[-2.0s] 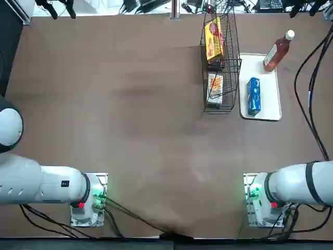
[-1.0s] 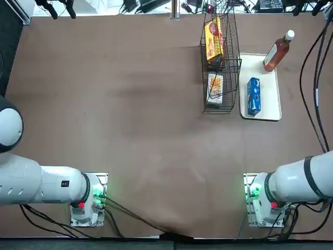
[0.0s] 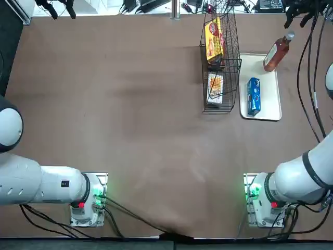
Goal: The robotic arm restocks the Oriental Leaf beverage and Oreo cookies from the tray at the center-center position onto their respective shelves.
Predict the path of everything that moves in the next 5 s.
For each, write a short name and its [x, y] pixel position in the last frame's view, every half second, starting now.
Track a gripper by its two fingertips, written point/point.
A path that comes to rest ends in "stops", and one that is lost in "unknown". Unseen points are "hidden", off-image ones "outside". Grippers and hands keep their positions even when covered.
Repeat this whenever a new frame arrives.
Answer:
amber tea bottle with white cap: [277, 52] [277, 52] [277, 52] [277, 52] [277, 53] [277, 55] [279, 49] [273, 44] [268, 42] [267, 41] [271, 36]
right gripper: [286, 28]/[302, 27] [283, 34]/[297, 35] [281, 37]/[295, 37] [279, 41]/[293, 42] [280, 41]/[291, 43] [281, 42]/[290, 44] [282, 37]/[292, 39] [278, 29]/[288, 32] [277, 25]/[285, 32] [278, 24]/[286, 33] [286, 18]/[293, 30]

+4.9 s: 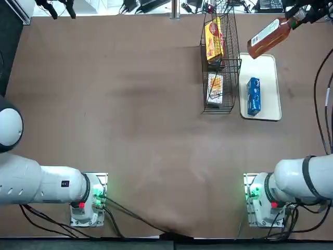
amber tea bottle with white cap: [272, 35] [266, 42] [256, 49] [250, 55] [245, 56] [239, 55] [233, 57] [230, 59] [227, 61] stops
right gripper: [287, 17]/[294, 28] [281, 24]/[287, 37] [270, 32]/[277, 44] [263, 37]/[269, 49] [257, 39]/[264, 51] [251, 39]/[257, 51] [245, 41]/[252, 52] [241, 43]/[248, 53] [237, 45]/[244, 55] [235, 43]/[244, 54] [239, 38]/[248, 50]

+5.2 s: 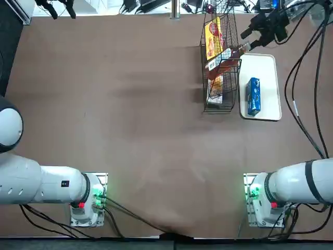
blue Oreo box: [253, 96] [253, 96] [253, 96] [253, 96] [253, 96] [253, 96] [253, 96] [253, 96] [253, 96] [253, 96] [259, 89]
right gripper: [241, 37]/[250, 48] [257, 33]/[267, 44] [272, 41]/[284, 48] [271, 60]/[284, 65] [264, 73]/[277, 77] [254, 81]/[267, 85] [250, 88]/[262, 91] [248, 92]/[261, 95] [248, 94]/[260, 97] [247, 96]/[260, 98] [253, 89]/[266, 91]

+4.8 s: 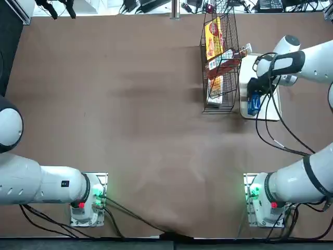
blue Oreo box: [253, 96] [271, 75] [288, 54] [301, 30] [279, 16] [262, 12] [243, 14] [234, 19] [231, 27] [229, 32] [228, 33]
right gripper: [248, 96]/[260, 98] [263, 76]/[278, 76] [279, 55]/[296, 54] [290, 32]/[310, 30] [270, 13]/[288, 14] [253, 8]/[271, 10] [235, 9]/[252, 12] [227, 15]/[244, 17] [224, 18]/[240, 23] [225, 15]/[240, 25] [236, 11]/[253, 17]

